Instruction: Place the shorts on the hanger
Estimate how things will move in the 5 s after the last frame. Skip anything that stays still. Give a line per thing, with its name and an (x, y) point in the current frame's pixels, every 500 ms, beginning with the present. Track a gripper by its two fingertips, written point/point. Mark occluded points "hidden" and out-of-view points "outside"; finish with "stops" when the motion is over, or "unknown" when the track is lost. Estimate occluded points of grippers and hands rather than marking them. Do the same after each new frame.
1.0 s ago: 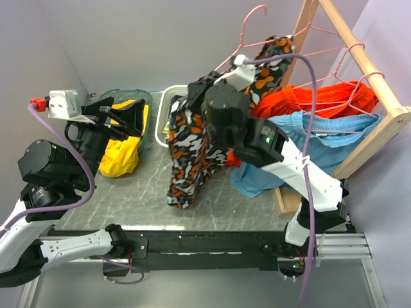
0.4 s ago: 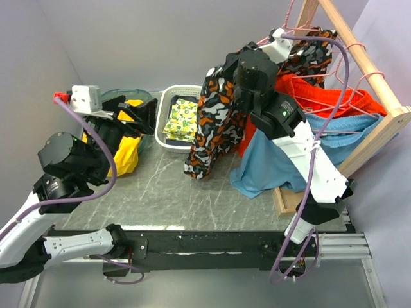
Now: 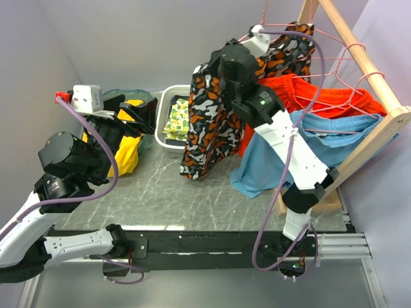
orange camouflage shorts: (234, 96) (242, 95) (255, 92) (264, 94) (271, 97) (274, 100) (275, 104) stops
pink wire hanger: (265, 35) (274, 37) (294, 37) (308, 42) (315, 44) (318, 46) (319, 53) stops
bright orange shorts: (299, 114) (300, 116) (302, 118) (302, 119) (303, 119) (304, 119) (306, 120) stops
light blue shorts: (302, 150) (302, 150) (302, 151) (302, 151) (305, 149) (307, 148) (309, 151) (312, 156) (314, 163) stops
pink wire hanger: (344, 111) (344, 111) (344, 111) (344, 111) (345, 111) (345, 112) (347, 115) (351, 124) (353, 128) stops
robot's left gripper: (127, 95)/(158, 98) (124, 94)/(155, 97) (124, 93)/(155, 97) (124, 93)/(155, 97) (125, 93)/(156, 97) (126, 93)/(157, 97) (127, 94)/(158, 99) (131, 97)/(162, 101) (156, 118)/(183, 119) (157, 148)/(181, 147) (159, 166)/(180, 164)
robot's right gripper: (214, 54)/(215, 55) (220, 55)/(221, 56) (247, 48)/(248, 49) (260, 48)/(261, 49) (268, 51)/(269, 52) (273, 54)/(274, 55) (275, 66)/(276, 67) (266, 57)/(280, 75) (238, 59)/(258, 76) (196, 116)/(222, 119) (207, 170)/(229, 166)

